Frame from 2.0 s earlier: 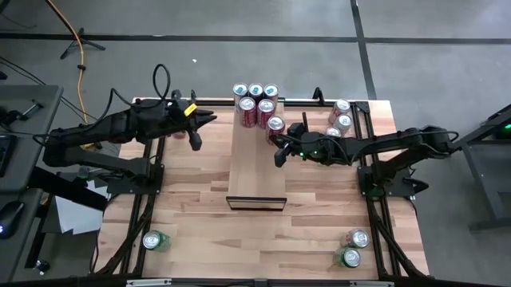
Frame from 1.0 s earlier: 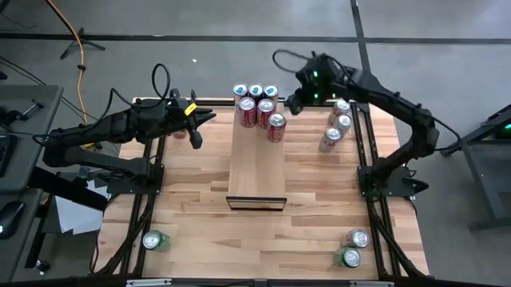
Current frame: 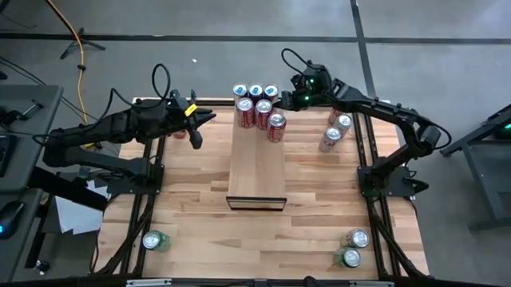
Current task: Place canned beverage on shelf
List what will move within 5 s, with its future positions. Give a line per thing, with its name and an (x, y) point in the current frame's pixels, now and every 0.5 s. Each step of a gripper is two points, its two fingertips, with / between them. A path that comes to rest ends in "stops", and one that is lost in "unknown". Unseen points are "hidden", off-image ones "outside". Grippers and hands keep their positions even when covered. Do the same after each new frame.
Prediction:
red soda can: (276, 128) (276, 128) (276, 128) (276, 128) (276, 128) (277, 123) (278, 119) stops
robot's right gripper: (273, 107)/(273, 107) (271, 108)/(271, 108) (277, 100)/(277, 100) (289, 132)/(289, 132) (278, 139)/(278, 139) (279, 132)/(279, 132) (280, 127)/(280, 127) (280, 126)/(280, 126) (288, 125)/(288, 125) (291, 130)/(291, 127) (294, 132)/(300, 118)

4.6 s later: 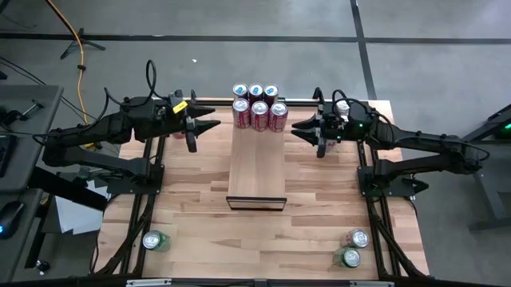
green soda can: (157, 241) (157, 241) (157, 241) (157, 241) (157, 241) hidden hidden hidden (181, 213) (227, 165) (252, 157)
robot's left gripper: (215, 110)/(218, 118) (212, 103)/(219, 119) (203, 141)/(208, 156) (159, 204)/(168, 217) (145, 230)/(151, 248) (148, 227)/(150, 246) (152, 231)/(153, 250) (151, 235)/(153, 247) (169, 202)/(171, 214) (223, 142)/(220, 154) (246, 146)/(241, 157)
robot's right gripper: (291, 131)/(292, 125) (294, 133)/(300, 118) (296, 124)/(306, 111) (289, 138)/(299, 126) (287, 146)/(295, 133) (287, 147)/(296, 134) (287, 147)/(296, 133) (287, 147)/(296, 133) (278, 156)/(279, 143) (270, 165)/(270, 149) (265, 165)/(266, 145)

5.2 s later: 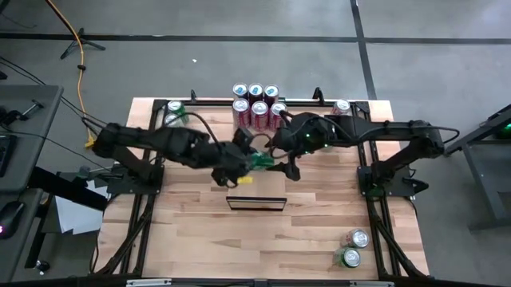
green soda can: (257, 161) (266, 161) (266, 149) (261, 141) (258, 139) (258, 141) (263, 143) (272, 146) (264, 137) (251, 135) (244, 134)
robot's left gripper: (256, 150)/(250, 160) (263, 149)/(257, 159) (260, 138)/(257, 150) (253, 129)/(253, 141) (245, 130)/(247, 143) (248, 132)/(249, 146) (240, 128)/(242, 147) (228, 128)/(234, 143) (214, 106)/(221, 118) (209, 100)/(217, 113) (204, 97)/(212, 111)
robot's right gripper: (267, 168)/(265, 148) (266, 172)/(264, 152) (263, 158)/(263, 138) (260, 153)/(260, 133) (255, 150)/(257, 130) (252, 152)/(255, 135) (261, 152)/(263, 135) (271, 158)/(273, 143) (254, 146)/(260, 134) (237, 143)/(246, 131) (237, 140)/(247, 128)

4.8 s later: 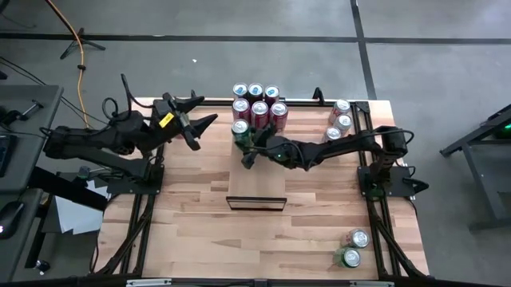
robot's left gripper: (205, 98)/(214, 112) (202, 96)/(212, 110) (201, 95)/(211, 108) (200, 93)/(210, 106) (200, 94)/(210, 106) (201, 94)/(210, 105) (200, 94)/(210, 106) (190, 96)/(200, 109) (187, 97)/(197, 111) (194, 102)/(204, 114) (202, 104)/(212, 116)
robot's right gripper: (237, 140)/(247, 129) (237, 140)/(248, 127) (242, 141)/(253, 126) (259, 150)/(267, 134) (277, 150)/(281, 141) (268, 145)/(274, 134) (258, 139)/(258, 139) (251, 138)/(251, 138) (252, 135)/(253, 135) (253, 137)/(253, 137) (284, 142)/(284, 142)

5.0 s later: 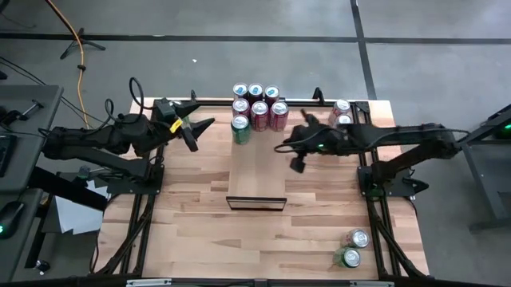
green soda can: (178, 112) (178, 112) (178, 112) (178, 112) (179, 112) (186, 110) (193, 108) (197, 93) (207, 113) (240, 154) (252, 163)
robot's left gripper: (202, 104)/(212, 116) (180, 85)/(195, 89) (167, 100)/(182, 101) (167, 103)/(181, 104) (167, 106)/(180, 107) (177, 108)/(191, 107) (186, 105)/(196, 104) (183, 85)/(193, 86) (196, 106)/(200, 115) (237, 142)/(234, 156) (251, 154)/(245, 165)
robot's right gripper: (284, 142)/(284, 142) (299, 135)/(299, 135) (296, 137)/(296, 137) (296, 140)/(296, 140) (297, 140)/(297, 140) (297, 140)/(297, 140) (297, 140)/(297, 140) (290, 136)/(290, 136) (275, 138)/(276, 133) (271, 156)/(268, 137) (261, 172)/(256, 152)

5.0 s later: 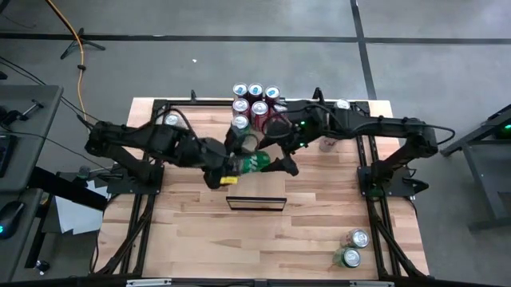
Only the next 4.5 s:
green soda can: (252, 163) (258, 168) (267, 170) (275, 163) (281, 151) (270, 151) (266, 154) (273, 155) stops
robot's left gripper: (251, 154)/(245, 165) (259, 160)/(252, 170) (260, 161)/(251, 175) (235, 142)/(232, 160) (207, 120)/(218, 133) (211, 118)/(223, 131) stops
robot's right gripper: (261, 172)/(256, 152) (261, 184)/(252, 165) (266, 184)/(258, 169) (292, 180)/(286, 166) (278, 163)/(277, 149) (263, 157)/(267, 143) (259, 160)/(264, 146) (259, 165)/(266, 149) (269, 158)/(275, 142) (282, 158)/(287, 141)

